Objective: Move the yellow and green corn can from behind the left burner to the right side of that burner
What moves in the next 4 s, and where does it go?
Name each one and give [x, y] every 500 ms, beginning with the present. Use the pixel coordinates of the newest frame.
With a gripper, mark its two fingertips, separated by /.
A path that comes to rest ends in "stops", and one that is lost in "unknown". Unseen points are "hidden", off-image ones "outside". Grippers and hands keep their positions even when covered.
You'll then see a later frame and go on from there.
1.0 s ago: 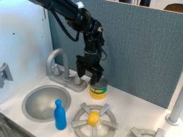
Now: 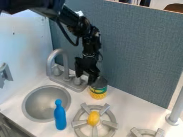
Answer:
yellow and green corn can: [98, 88] [98, 88] [98, 89] [109, 95] [120, 102] [131, 108] [137, 114] [140, 116] [140, 116]
black robot gripper: [78, 77]/[90, 85] [80, 79]/[91, 86] [84, 83]/[97, 87] [96, 90]/[109, 94] [107, 96]/[122, 100] [119, 103]/[135, 107] [125, 108]/[140, 114] [123, 107]/[138, 114] [119, 100]/[135, 109]

